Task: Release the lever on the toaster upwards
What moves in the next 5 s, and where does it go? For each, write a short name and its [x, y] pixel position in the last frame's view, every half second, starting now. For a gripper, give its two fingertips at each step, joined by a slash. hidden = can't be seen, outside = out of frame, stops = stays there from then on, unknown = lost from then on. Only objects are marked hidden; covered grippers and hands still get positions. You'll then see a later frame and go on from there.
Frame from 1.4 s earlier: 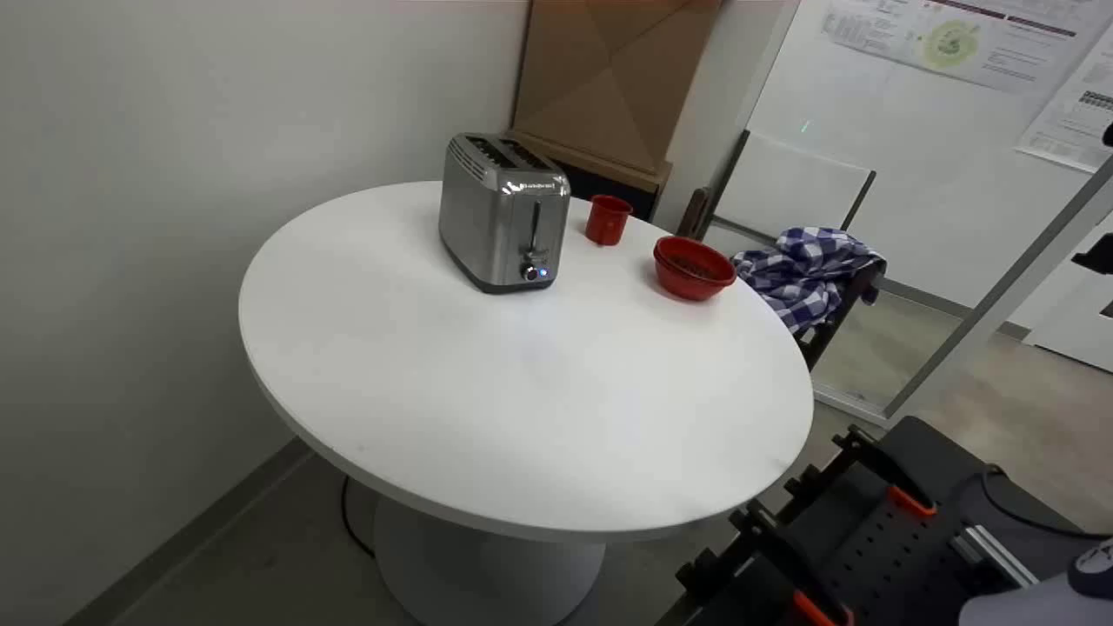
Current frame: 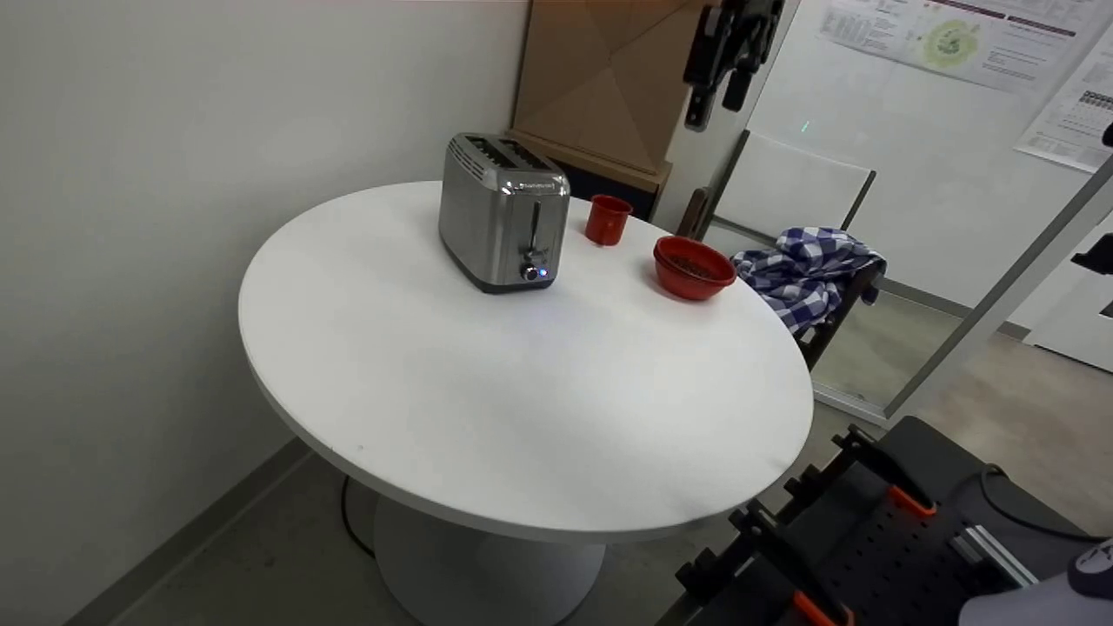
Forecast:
toaster lever: [536, 254] [536, 254] [536, 254] [536, 254] [536, 254] [536, 254] [537, 246] [540, 231] [543, 217] stops
gripper: [731, 103]/[697, 124] [692, 174]/[652, 198] [669, 208]/[628, 233] [644, 230]/[602, 253] [619, 235]/[576, 257] [608, 259]/[567, 280] [601, 270]/[560, 290] [590, 261]/[548, 278] [592, 256]/[551, 273] [601, 324]/[561, 343] [625, 346]/[584, 362]

